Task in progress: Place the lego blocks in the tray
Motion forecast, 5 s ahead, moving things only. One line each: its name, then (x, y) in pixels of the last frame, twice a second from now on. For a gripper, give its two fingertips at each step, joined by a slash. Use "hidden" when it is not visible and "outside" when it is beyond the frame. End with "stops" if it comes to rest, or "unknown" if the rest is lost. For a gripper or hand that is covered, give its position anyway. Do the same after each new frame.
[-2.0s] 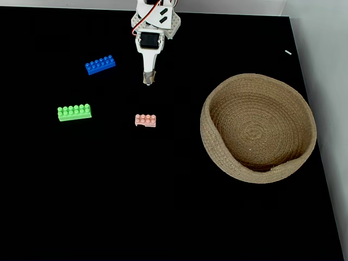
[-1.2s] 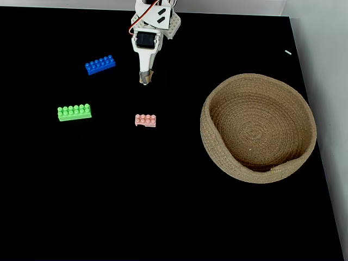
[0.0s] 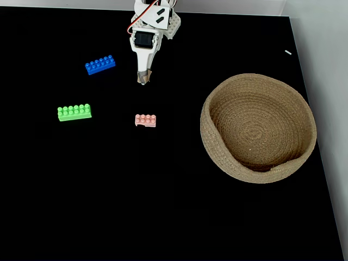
pink lego block: (146, 121) (146, 121) (146, 121) (146, 120) (147, 119) (147, 118) (171, 107) (200, 93) (219, 90) (223, 103) (220, 108)
white robot gripper: (142, 84)/(145, 82) (136, 89)/(142, 85) (133, 111)/(141, 97) (133, 124)/(141, 105) (138, 125)/(144, 108) (144, 125)/(147, 111) (168, 113)/(172, 102) (197, 99)/(201, 89) (216, 95)/(222, 85) (219, 106)/(228, 93) (190, 113)/(205, 96)

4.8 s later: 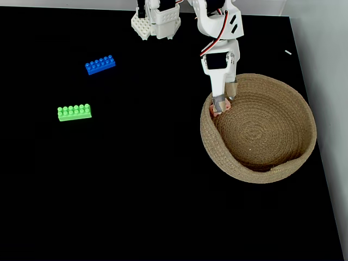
green lego block: (75, 113) (75, 113) (75, 113) (75, 113) (95, 105) (120, 96) (200, 91) (240, 99) (235, 111) (222, 124) (220, 126)
white robot gripper: (219, 112)/(232, 98) (148, 113)/(165, 93) (85, 118)/(104, 95) (68, 128)/(88, 102) (91, 120)/(106, 98) (122, 107)/(131, 91) (205, 98)/(208, 85) (245, 105)/(245, 92) (193, 110)/(202, 95) (122, 113)/(143, 96) (105, 99)/(115, 78)

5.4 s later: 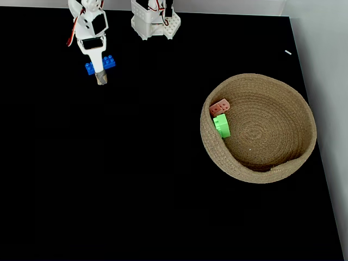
blue lego block: (100, 65) (100, 65) (100, 65) (100, 64) (100, 64) (107, 67) (164, 71) (227, 78) (261, 111) (281, 153) (282, 154)
white robot gripper: (102, 84)/(99, 59) (107, 78)/(99, 57) (102, 81)/(100, 58) (98, 80)/(100, 58) (97, 73)/(99, 60) (102, 76)/(105, 63) (157, 80)/(161, 68) (222, 86)/(220, 74) (242, 93)/(237, 86) (225, 94)/(221, 91) (187, 82)/(185, 80)

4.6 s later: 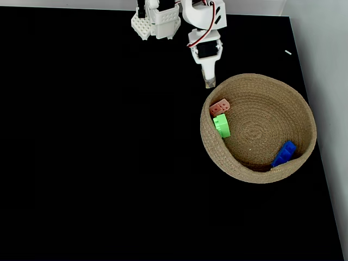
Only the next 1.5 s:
white robot gripper: (211, 87)/(209, 85) (181, 81)/(178, 78) (171, 82)/(168, 80) (170, 83)/(168, 80)

